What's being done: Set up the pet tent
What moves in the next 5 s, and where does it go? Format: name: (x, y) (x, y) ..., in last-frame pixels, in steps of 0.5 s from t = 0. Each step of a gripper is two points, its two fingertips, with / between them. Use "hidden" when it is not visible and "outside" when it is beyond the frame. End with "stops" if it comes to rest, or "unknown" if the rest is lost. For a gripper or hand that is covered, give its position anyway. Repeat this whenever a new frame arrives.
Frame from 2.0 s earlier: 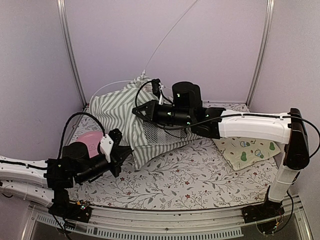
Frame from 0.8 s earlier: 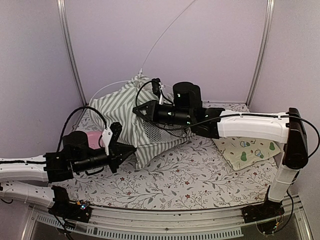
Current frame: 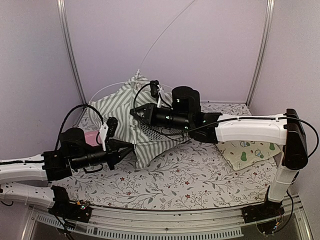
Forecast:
striped fabric pet tent: (142, 121) (141, 122) (148, 128) (148, 128) (149, 126) (148, 124) (145, 120) (141, 116) (139, 114) (139, 110) (147, 110)
thin white tent pole: (141, 65) (141, 70) (155, 79) (156, 81) (157, 80) (154, 77) (150, 75) (147, 72) (145, 70) (144, 65) (153, 62)
robot's left gripper: (135, 146)/(135, 146) (131, 139)/(131, 139) (134, 139)/(134, 139) (139, 142)/(139, 142) (150, 134)/(150, 134) (148, 130)/(151, 133) (131, 138)/(137, 144) (137, 148)/(142, 153) (141, 141)/(144, 145) (143, 143)/(147, 146) (145, 146)/(145, 146)
robot's right gripper: (132, 111)/(133, 111) (132, 118)/(132, 118) (140, 117)/(148, 118) (142, 143)/(149, 141) (142, 149)/(147, 148) (148, 147)/(148, 147) (145, 141)/(145, 141) (139, 132)/(139, 132) (139, 131)/(139, 131) (137, 126)/(138, 126) (139, 124)/(139, 124)

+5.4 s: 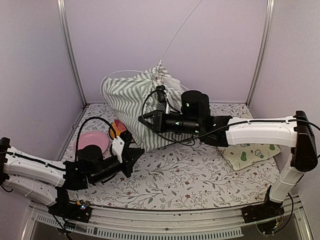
striped fabric pet tent: (153, 110) (168, 113) (169, 114) (170, 115) (170, 115) (169, 116) stops
thin white tent pole: (161, 61) (174, 58) (175, 60) (176, 61) (177, 61) (177, 62) (176, 64) (176, 64) (175, 64) (177, 65) (178, 66)
robot's right gripper: (141, 118)/(141, 118) (141, 116)/(142, 116) (142, 118)/(143, 118) (143, 118)/(143, 118) (143, 118)/(144, 118) (143, 118)/(143, 118) (143, 122)/(144, 122) (143, 124)/(143, 124) stops

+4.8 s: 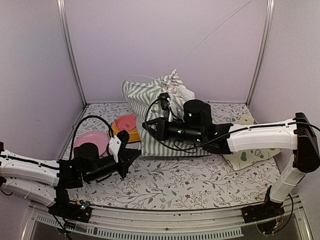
thin white tent pole: (178, 65) (179, 67) (179, 69) (179, 70) (180, 71) (180, 72) (180, 73) (179, 72) (179, 72) (178, 71) (174, 73)
robot's left gripper: (140, 151)/(140, 151) (141, 153)/(141, 153) (146, 153)/(146, 153) (146, 151)/(148, 153) (145, 145)/(149, 148) (145, 145)/(149, 148) (146, 148)/(149, 151) (148, 149)/(149, 150) (147, 149)/(147, 149) (144, 147)/(144, 147) (143, 149)/(144, 150)
robot's right gripper: (144, 124)/(145, 124) (146, 131)/(146, 131) (147, 129)/(148, 129) (148, 129)/(148, 129) (149, 132)/(150, 132) (149, 133)/(150, 133) (149, 133)/(150, 133) (149, 133)/(150, 133) (149, 133)/(149, 132) (146, 130)/(146, 130) (145, 132)/(145, 132)

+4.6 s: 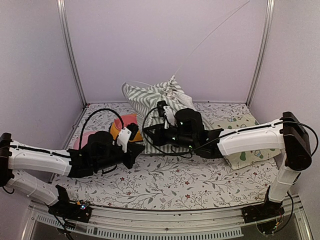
striped fabric pet tent: (167, 119) (165, 122) (162, 125) (162, 125) (162, 125) (162, 124) (161, 123) (162, 123) (165, 123) (166, 123) (168, 123)
thin white tent pole: (178, 71) (173, 73) (170, 78) (170, 78) (170, 78) (170, 78) (169, 77) (172, 76) (179, 75) (182, 74) (183, 75)
robot's left gripper: (144, 147)/(144, 147) (143, 151)/(144, 152) (142, 152)/(145, 154) (141, 156)/(144, 159) (142, 154)/(146, 157) (144, 154)/(144, 154) (142, 153)/(142, 153) (139, 148)/(139, 148) (134, 137)/(134, 137) (130, 133)/(130, 133) (132, 135)/(132, 135)
robot's right gripper: (146, 130)/(146, 130) (144, 134)/(144, 134) (145, 140)/(145, 140) (144, 139)/(145, 139) (145, 139)/(145, 139) (145, 139)/(145, 139) (144, 137)/(144, 137) (140, 136)/(141, 136) (137, 137)/(142, 135) (133, 134)/(147, 125) (158, 96)/(173, 88)

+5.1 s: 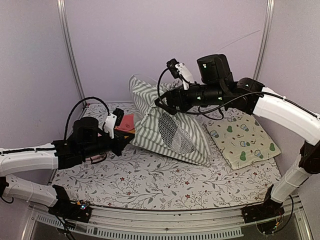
striped fabric pet tent: (168, 124) (169, 124) (170, 124) (171, 124) (172, 123) (174, 121) (173, 122) (172, 122) (173, 123) (178, 124) (178, 127)
thin white tent pole: (183, 76) (187, 76) (188, 76) (189, 75) (189, 74) (189, 72) (189, 71) (189, 71) (191, 74) (198, 83) (199, 86)
robot's left gripper: (133, 135)/(133, 135) (136, 133)/(136, 133) (136, 134)/(136, 134) (138, 135)/(138, 135) (140, 136)/(140, 136) (143, 136)/(143, 136) (142, 132)/(145, 134) (143, 127)/(146, 129) (145, 127)/(145, 127) (135, 136)/(135, 136) (136, 140)/(136, 141)
robot's right gripper: (156, 103)/(171, 95) (167, 101)/(184, 91) (179, 92)/(192, 86) (180, 90)/(195, 82) (179, 107)/(195, 98) (184, 107)/(185, 107) (183, 107)/(183, 107) (182, 107)/(182, 106) (187, 104)/(187, 104) (205, 98)/(207, 98) (208, 81)/(220, 80)

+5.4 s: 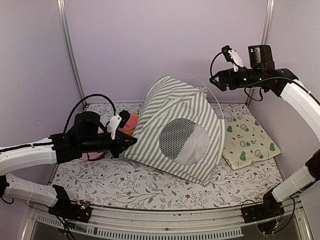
striped fabric pet tent: (178, 130) (177, 130) (175, 130) (171, 122) (170, 115) (170, 111) (171, 110) (174, 111) (177, 104) (160, 95) (169, 97)
thin white tent pole: (199, 90) (197, 91) (192, 91) (185, 79) (183, 72) (183, 70) (184, 68) (188, 69) (200, 62) (202, 58) (222, 56)
robot's left gripper: (135, 140)/(136, 140) (135, 139)/(135, 139) (127, 130)/(127, 130) (119, 123)/(119, 123) (119, 114)/(119, 114) (121, 110)/(122, 110) (122, 107)/(122, 107) (124, 109)/(124, 109) (115, 77)/(125, 81) (150, 93)/(162, 99) (153, 100)/(168, 106)
robot's right gripper: (210, 80)/(224, 76) (202, 87)/(210, 84) (211, 85)/(212, 85) (218, 74)/(222, 75) (219, 78)/(227, 75) (212, 85)/(213, 85) (211, 77)/(216, 78) (209, 81)/(209, 81) (205, 74)/(205, 74) (180, 70)/(180, 70) (172, 68)/(172, 68)

